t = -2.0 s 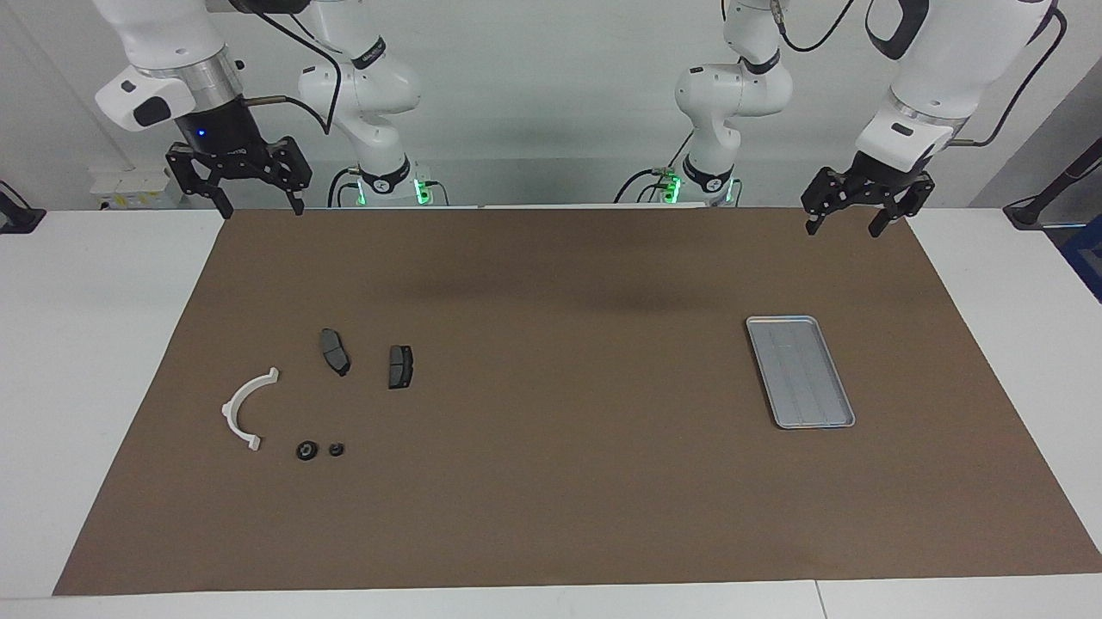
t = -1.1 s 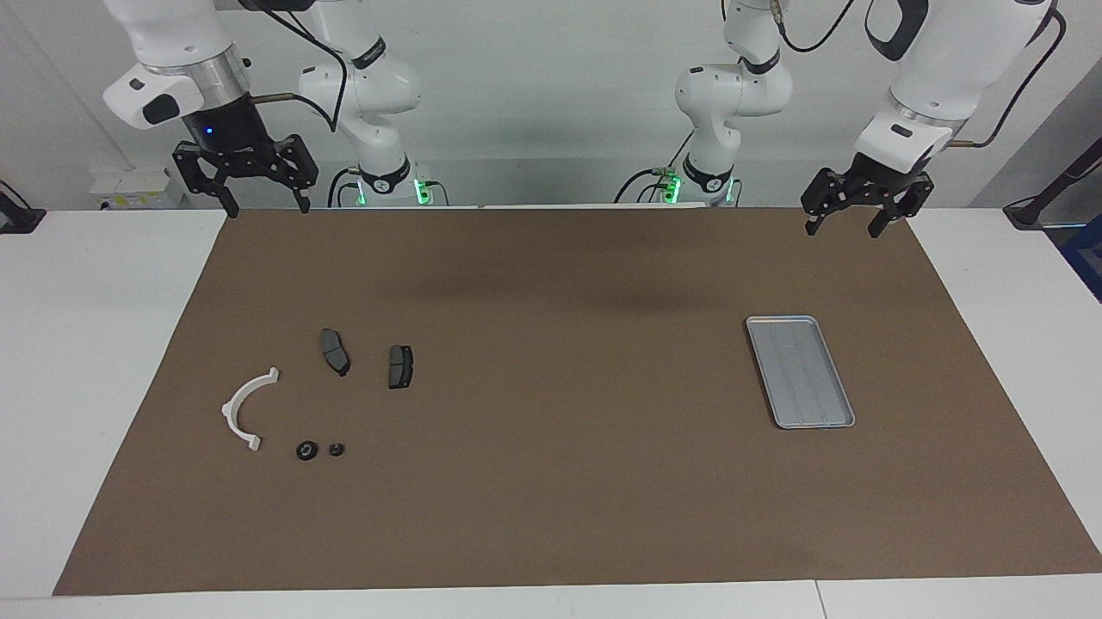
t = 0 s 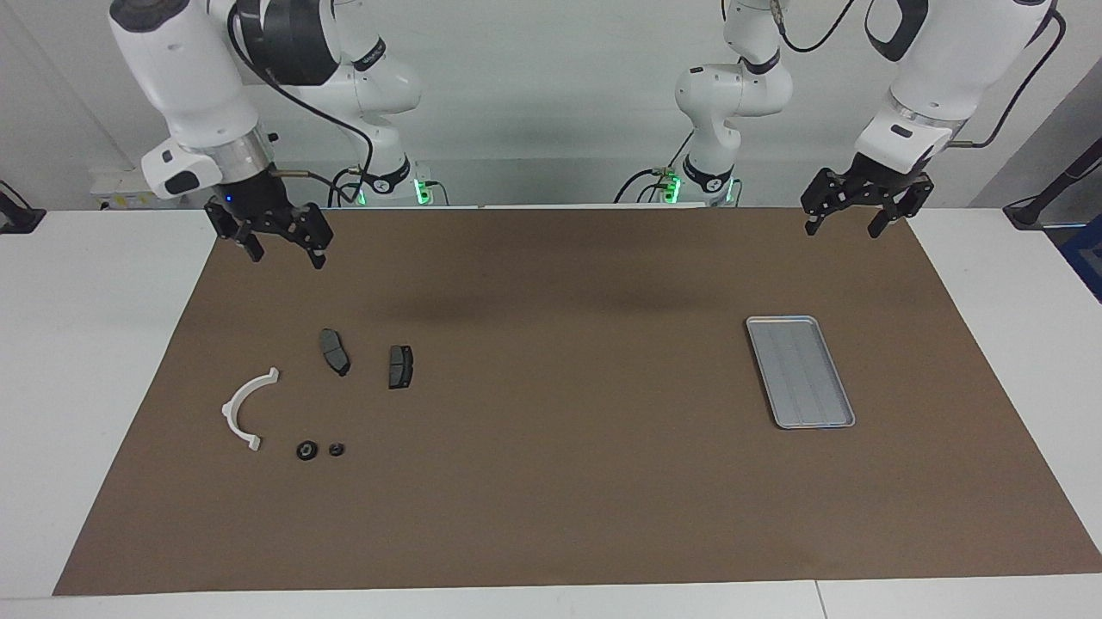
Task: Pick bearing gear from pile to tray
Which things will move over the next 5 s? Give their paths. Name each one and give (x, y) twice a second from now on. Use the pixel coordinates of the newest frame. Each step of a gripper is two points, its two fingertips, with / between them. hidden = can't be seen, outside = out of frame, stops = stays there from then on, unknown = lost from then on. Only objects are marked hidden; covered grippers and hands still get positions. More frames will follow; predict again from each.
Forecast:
small black bearing gear: (336, 449) (336, 449) (336, 449) (336, 449) (336, 449) (336, 449) (336, 449) (336, 449) (336, 449) (341, 437) (354, 404)
robot's right gripper: (261, 258)/(319, 265) (311, 355)/(354, 372) (324, 400)/(362, 420) (319, 424)/(355, 446) (320, 432)/(353, 456) (318, 439)/(346, 462) (321, 441)/(346, 462) (324, 443)/(345, 461) (329, 450)/(337, 457) (330, 448)/(338, 455) (338, 422)/(348, 429)

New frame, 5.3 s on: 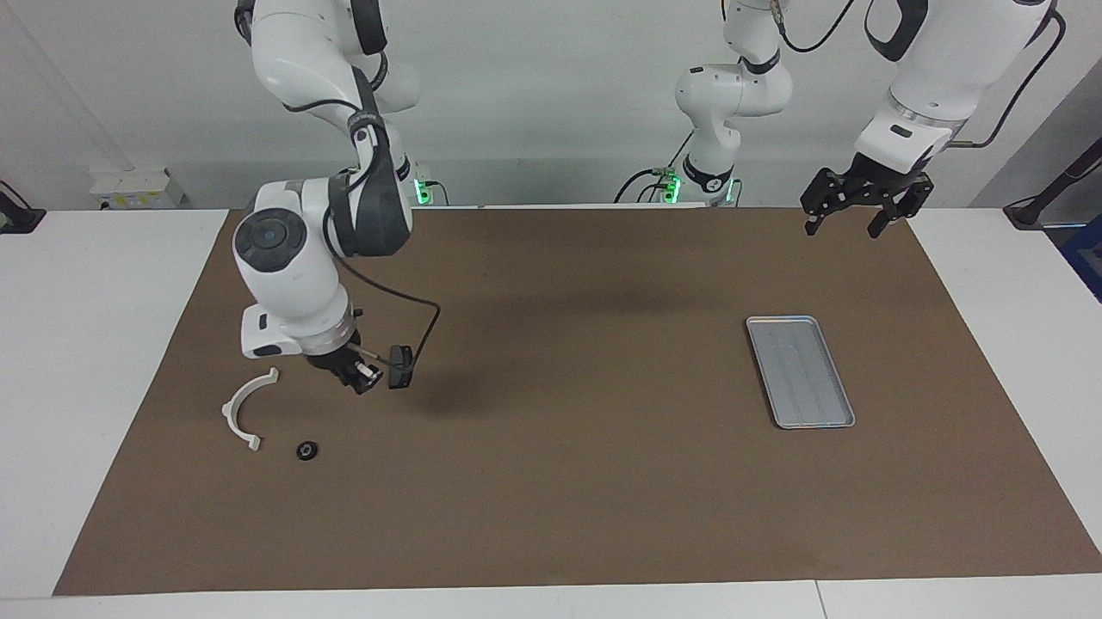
small black bearing gear: (362, 387) (430, 336) (503, 290) (567, 296) (593, 314) (596, 332) stops
robot's left gripper: (814, 230)/(872, 232) (816, 231)/(874, 232) (814, 231)/(872, 232) (808, 251)/(865, 251) (801, 270)/(855, 269) (792, 288)/(844, 285) (791, 291)/(843, 288) (690, 296)/(738, 288) (612, 314)/(657, 304) (577, 326)/(619, 315) (577, 336)/(618, 325)
robot's right gripper: (349, 385)/(360, 392) (405, 319)/(417, 325) (553, 267)/(563, 274) (583, 286)/(593, 292) (590, 321)/(599, 327) (590, 334)/(599, 339) (576, 326)/(604, 346) (502, 317)/(541, 344) (349, 360)/(398, 377) (292, 389)/(339, 409) (285, 426)/(327, 447)

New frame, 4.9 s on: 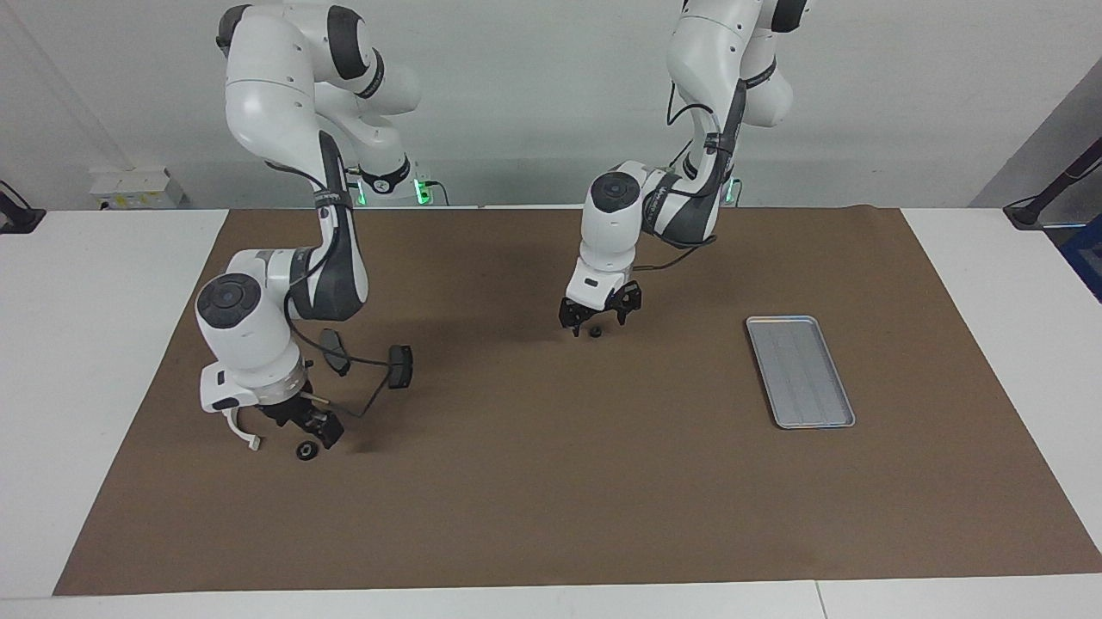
small black bearing gear: (596, 332) (596, 332) (596, 332) (624, 333) (654, 333) (704, 332) (805, 342) (799, 346) (788, 347) stops
large black bearing gear: (306, 451) (306, 451) (306, 451) (306, 451) (306, 451) (306, 451) (306, 451) (313, 421) (323, 376) (387, 331) (458, 308)
robot's left gripper: (576, 335)/(618, 324) (579, 336)/(619, 325) (577, 338)/(617, 329) (590, 339)/(602, 336) (618, 345)/(629, 343) (759, 337)/(772, 337) (806, 348)/(819, 348) (791, 351)/(803, 351) stops
robot's right gripper: (286, 422)/(329, 443) (289, 433)/(330, 453) (283, 437)/(324, 458) (285, 438)/(322, 458) (287, 441)/(320, 458) (294, 449)/(314, 459) (296, 450)/(311, 458) (300, 434)/(315, 442) (305, 374)/(324, 382) (384, 322)/(403, 329) (490, 291)/(507, 301)

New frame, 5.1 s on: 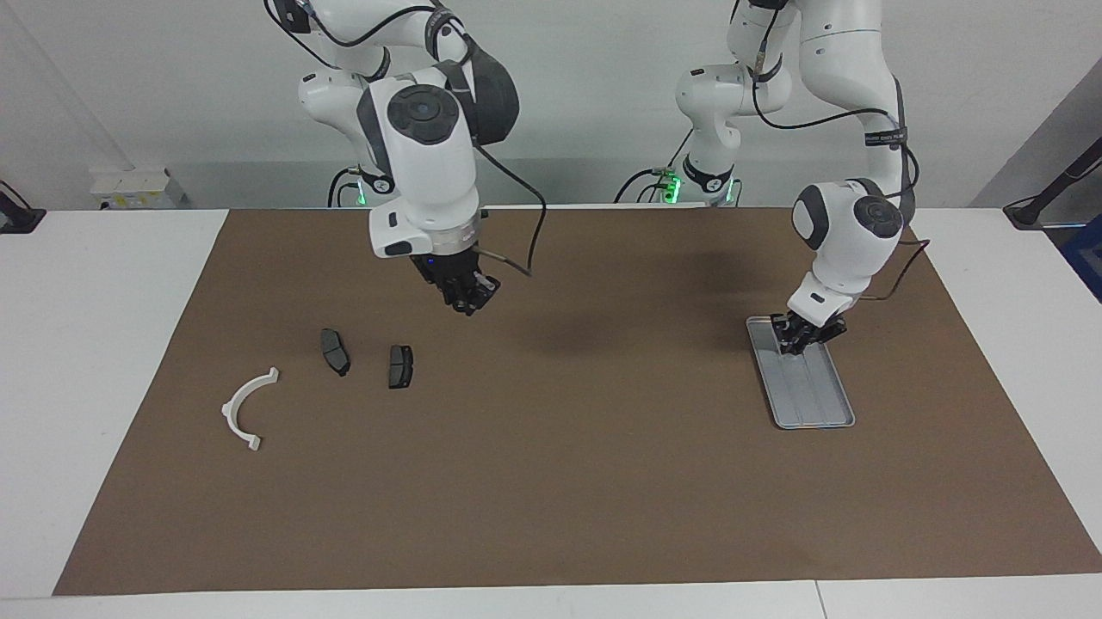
large black bearing gear: (467, 306) (545, 309) (573, 333) (581, 353) stops
robot's left gripper: (781, 353)/(793, 353) (772, 345)/(818, 348) (770, 338)/(822, 337) (754, 349)/(803, 345) (756, 352)/(805, 347) (703, 345)/(751, 339) (593, 321)/(639, 312) (570, 347)/(613, 337) (566, 356)/(609, 347) (568, 361)/(611, 353) (569, 365)/(613, 355)
robot's right gripper: (502, 289)/(518, 299) (539, 309)/(554, 318) (560, 330)/(574, 339) (574, 356)/(587, 364) (572, 358)/(587, 368) (538, 348)/(573, 377) (445, 345)/(494, 364) (338, 348)/(396, 353) (308, 342)/(368, 347) (287, 339)/(350, 338) (251, 280)/(317, 275)

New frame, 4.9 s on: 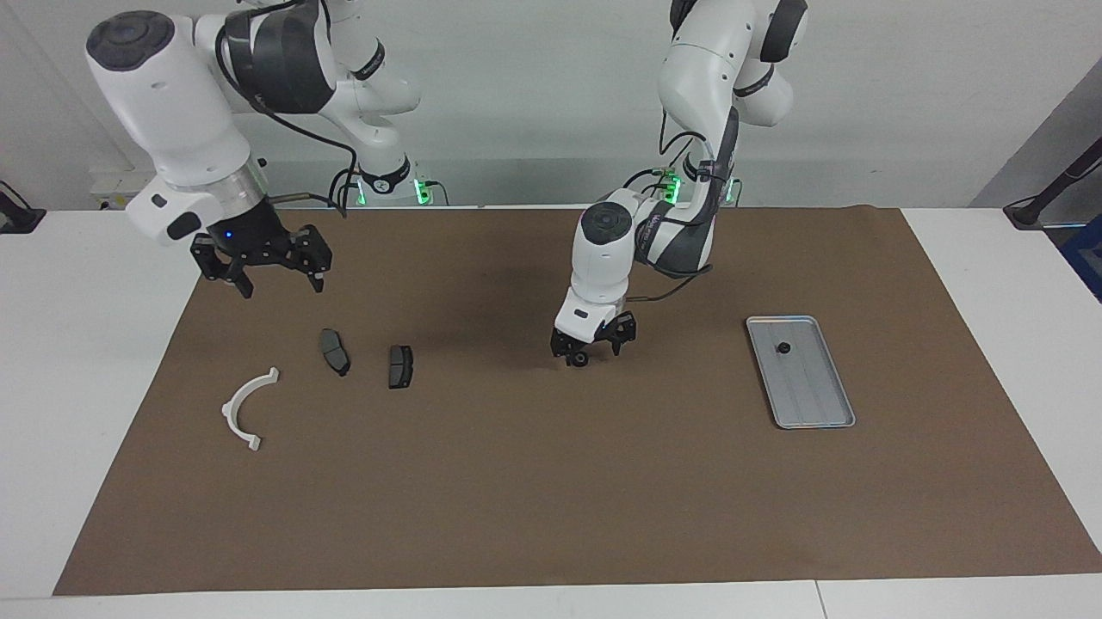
large black bearing gear: (579, 358) (579, 358) (579, 358) (579, 358) (579, 358) (579, 358) (586, 358) (671, 356) (821, 358) (823, 378) (822, 385)
robot's left gripper: (569, 364)/(613, 354) (564, 372)/(608, 361) (561, 369)/(605, 359) (559, 369)/(602, 360) (560, 366)/(603, 357) (567, 365)/(594, 360) (585, 368)/(601, 365) (765, 328)/(785, 328) (815, 369)/(834, 370) (832, 379)/(851, 380) (818, 389)/(836, 391)
robot's right gripper: (252, 293)/(317, 288) (250, 234)/(316, 230) stops

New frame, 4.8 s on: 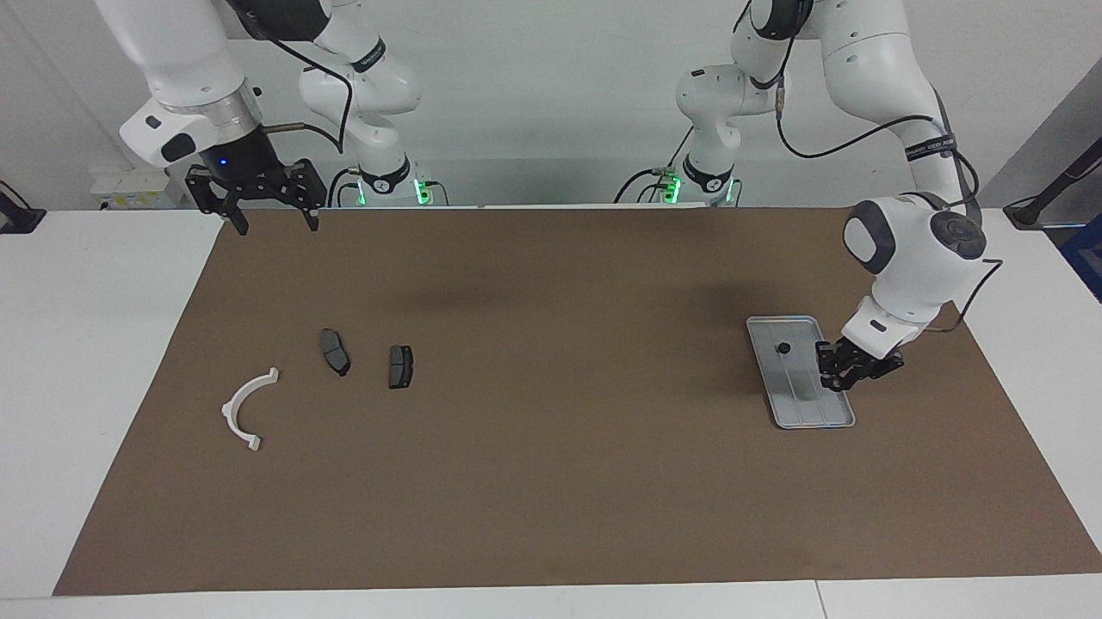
large black bearing gear: (832, 382) (809, 390) stops
robot's left gripper: (823, 386)/(841, 388) (809, 392)/(826, 393) (792, 392)/(809, 393) (792, 392)/(809, 393) (798, 391)/(816, 393) (800, 391)/(817, 392) (800, 391)/(817, 392) (799, 391)/(816, 393) (788, 388)/(825, 392) (801, 389)/(841, 393) (837, 363)/(885, 363)

